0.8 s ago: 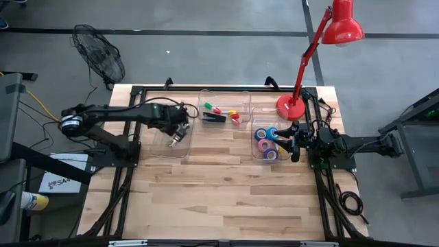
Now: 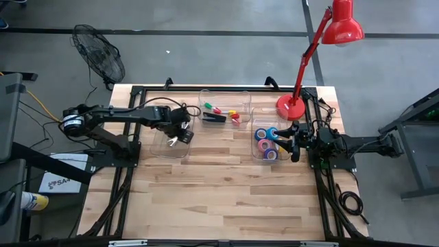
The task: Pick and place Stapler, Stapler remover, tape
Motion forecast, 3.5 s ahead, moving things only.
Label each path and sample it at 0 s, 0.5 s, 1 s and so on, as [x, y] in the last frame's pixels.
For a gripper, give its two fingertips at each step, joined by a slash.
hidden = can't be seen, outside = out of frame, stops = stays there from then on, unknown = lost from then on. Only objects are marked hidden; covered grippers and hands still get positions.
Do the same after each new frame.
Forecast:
robot's left gripper: [179, 135]/[184, 138] [179, 136]/[188, 140] [180, 121]/[187, 125] [173, 118]/[176, 126] [166, 128]/[166, 139] [170, 129]/[169, 141] [170, 122]/[173, 132] [172, 125]/[174, 136]

